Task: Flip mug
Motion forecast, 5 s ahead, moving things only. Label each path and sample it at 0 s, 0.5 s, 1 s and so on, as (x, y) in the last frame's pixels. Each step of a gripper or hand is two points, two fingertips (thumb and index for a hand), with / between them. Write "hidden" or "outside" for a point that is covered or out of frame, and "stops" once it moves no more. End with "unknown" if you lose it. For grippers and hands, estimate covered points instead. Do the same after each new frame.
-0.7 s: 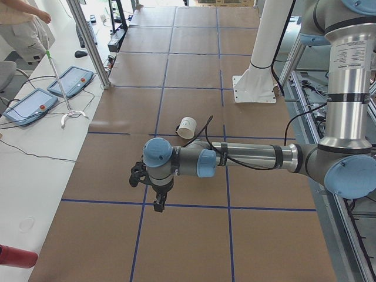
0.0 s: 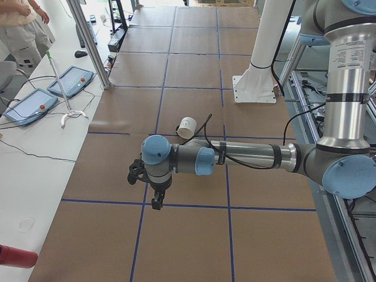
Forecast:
white mug with black handle: (186, 127) (186, 127) (186, 127) (186, 127) (186, 127) (186, 127) (186, 127) (186, 127) (186, 118) (185, 105) (184, 96)
robot gripper: (156, 209)/(157, 206) (153, 197)/(155, 194) (153, 186)/(154, 183) (171, 183)/(173, 180) (190, 179)/(192, 177) (190, 158)/(191, 156) (189, 137)/(189, 134) (188, 131)/(188, 128) (187, 120)/(187, 117) (186, 106)/(186, 104) (183, 90)/(183, 88)
human hand on the left: (29, 10)/(29, 15) (20, 21)/(19, 26) (13, 30)/(12, 35) (27, 30)/(26, 35) (41, 30)/(41, 35) (37, 34)/(36, 39) (32, 38)/(31, 43) (13, 40)/(12, 44) outside outside outside
human hand on the right: (43, 21)/(46, 24) (39, 29)/(42, 33) (36, 36)/(40, 40) (44, 30)/(48, 34) (52, 24)/(56, 28) (55, 25)/(58, 29) (58, 26)/(61, 30) (50, 29)/(53, 34) (39, 33)/(43, 37) (28, 36)/(32, 40) (30, 36)/(33, 40)

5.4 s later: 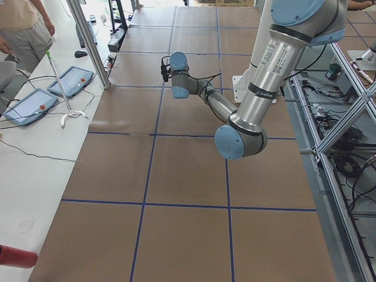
robot gripper: (177, 73)/(177, 71) (179, 73)/(179, 71) (182, 74)/(182, 72) (187, 78)/(187, 76) (184, 81)/(184, 78) (172, 91)/(172, 88) (164, 125)/(165, 123) (158, 175)/(159, 172) (153, 214)/(155, 210) stops
human hand on the left: (10, 49)/(10, 53) (29, 49)/(28, 54) (46, 50)/(45, 55) outside outside outside outside outside (34, 46)/(32, 51) (40, 32)/(38, 37) (47, 19)/(45, 24)
human hand on the right: (49, 31)/(51, 35) (47, 34)/(49, 37) (43, 37)/(45, 40) (28, 45)/(31, 48) outside outside outside outside outside outside outside

